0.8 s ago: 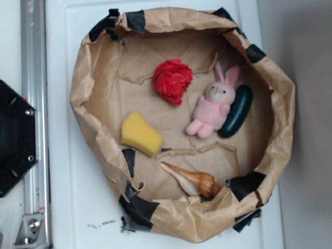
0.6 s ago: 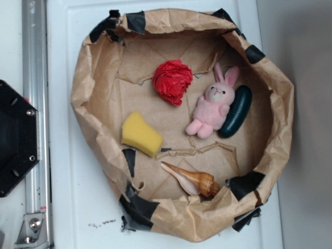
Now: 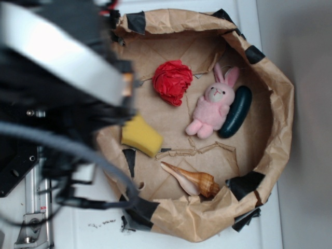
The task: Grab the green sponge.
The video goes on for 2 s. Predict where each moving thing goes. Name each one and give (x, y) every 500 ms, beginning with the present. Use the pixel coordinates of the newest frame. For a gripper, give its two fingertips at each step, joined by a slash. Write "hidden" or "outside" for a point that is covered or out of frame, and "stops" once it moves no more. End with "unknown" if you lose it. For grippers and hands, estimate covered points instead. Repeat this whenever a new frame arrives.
red crumpled paper ball: (172, 81) hidden hidden hidden (177, 86)
black robot gripper: (78, 106)/(112, 109) (139, 97)/(173, 100) (138, 102)/(172, 105) (137, 107)/(170, 110) (136, 110)/(169, 113)

